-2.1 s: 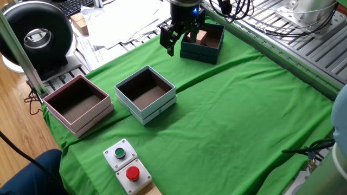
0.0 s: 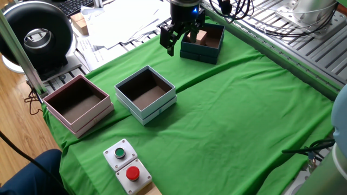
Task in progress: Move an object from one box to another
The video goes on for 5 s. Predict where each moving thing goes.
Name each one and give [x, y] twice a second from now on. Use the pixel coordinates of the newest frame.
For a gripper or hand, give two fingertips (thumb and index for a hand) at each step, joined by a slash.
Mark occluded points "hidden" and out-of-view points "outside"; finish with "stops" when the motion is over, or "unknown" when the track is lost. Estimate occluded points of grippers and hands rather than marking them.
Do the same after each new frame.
hand on the left: outside outside outside outside outside outside outside outside outside [59, 122]/[64, 110] [100, 187]/[105, 180]
hand on the right: outside outside outside outside outside outside outside outside [41, 159]/[47, 149] [55, 152]/[61, 144] [66, 141]/[70, 135]
gripper: [173, 54]/[193, 42] [173, 54]/[193, 42] [173, 54]/[193, 42] [186, 54]/[186, 53] [198, 62]/[198, 62] [202, 55]/[203, 55] [204, 43]/[204, 43] [205, 38]/[205, 38] [205, 39]/[205, 38] [206, 41]/[206, 41] [204, 38]/[205, 36]

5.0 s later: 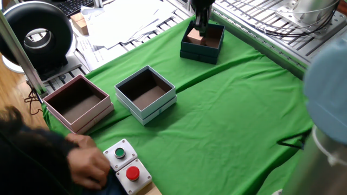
wooden cube: [197, 38] [197, 38] [197, 38] [205, 45] [232, 62] [235, 64] [235, 64] [237, 65] [240, 68] [247, 76] [247, 76]
dark blue box: [202, 43] [202, 43] [203, 43] [212, 49] [234, 70] [236, 72] [236, 72] [239, 72] [244, 75] [248, 83] [248, 83]
hand on the left: [100, 187]/[105, 180] [89, 168]/[98, 164] [168, 59]/[174, 46] [196, 58]/[199, 49] [198, 75]/[205, 67] [173, 96]/[184, 87] [162, 121]/[174, 111] [184, 105]/[194, 95] [214, 79]/[224, 70] [186, 107]/[202, 95] [87, 190]/[93, 181]
gripper: [203, 36]/[204, 34] [202, 30]/[206, 20] [202, 32]/[207, 22] [202, 33]/[208, 23] [203, 34]/[209, 24] [215, 39]/[221, 30] [231, 50]/[234, 40] [236, 55]/[236, 44] [238, 56]/[237, 45] stops

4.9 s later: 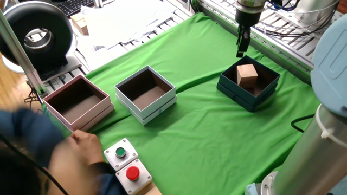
wooden cube: [247, 76] [247, 76] [247, 76] [247, 76] [247, 76] [247, 76] [247, 76] [248, 75] [250, 72] [240, 66] [226, 58]
light blue box: [146, 95] [146, 95] [146, 95] [146, 95] [146, 95] [146, 95] [146, 95] [146, 95] [146, 95] [149, 93] [160, 83]
hand on the left: [87, 190]/[93, 181] outside outside outside outside outside outside outside outside [116, 116]/[124, 107] [137, 83]/[140, 76]
hand on the right: [68, 138]/[75, 132] [69, 137]/[75, 132] [77, 127]/[83, 127] [78, 128]/[84, 127] [78, 128]/[84, 127] [78, 128]/[84, 127] [77, 128]/[84, 127] [77, 129]/[83, 127] [76, 130]/[82, 128] [77, 132]/[83, 129] [78, 134]/[86, 132]
gripper: [239, 56]/[239, 45] [235, 58]/[237, 48] [239, 62]/[241, 51] [243, 69]/[244, 57] [246, 73]/[245, 59] [246, 76]/[245, 62] [246, 79]/[245, 65] [244, 77]/[244, 73] [248, 71]/[248, 71] [239, 63]/[239, 62] [218, 56]/[219, 56]

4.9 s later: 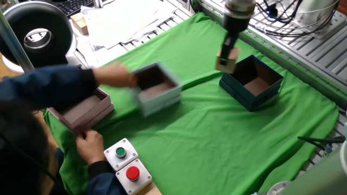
wooden cube: [227, 60] [219, 52] [213, 43] [210, 37] [209, 34] [213, 37] [215, 38] [206, 33] [198, 29] [192, 32] [191, 38]
light blue box: [155, 89] [182, 59] [192, 48] stops
hand on the left: [133, 86]/[137, 80] [150, 71]/[154, 62] [164, 56]/[168, 46] [133, 96]/[142, 82] outside outside outside outside outside outside outside
gripper: [225, 59]/[225, 58] [214, 54]/[214, 53] [214, 44]/[214, 44] [209, 37]/[209, 37] [207, 34]/[207, 33] [212, 37]/[212, 37] [216, 38]/[216, 38] [207, 33]/[207, 33] [200, 31]/[200, 31] [192, 32]/[192, 32] [190, 44]/[194, 30]

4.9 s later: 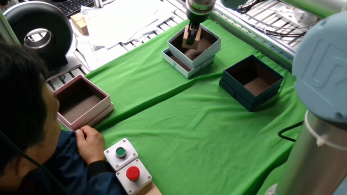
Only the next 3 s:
wooden cube: [191, 37] [191, 40] [188, 46] [185, 50] stops
gripper: [190, 44]/[193, 30] [191, 46]/[193, 28] [193, 46]/[194, 30] [208, 42]/[208, 41] [207, 55]/[207, 55] [200, 66]/[200, 66] [198, 68]/[199, 68]

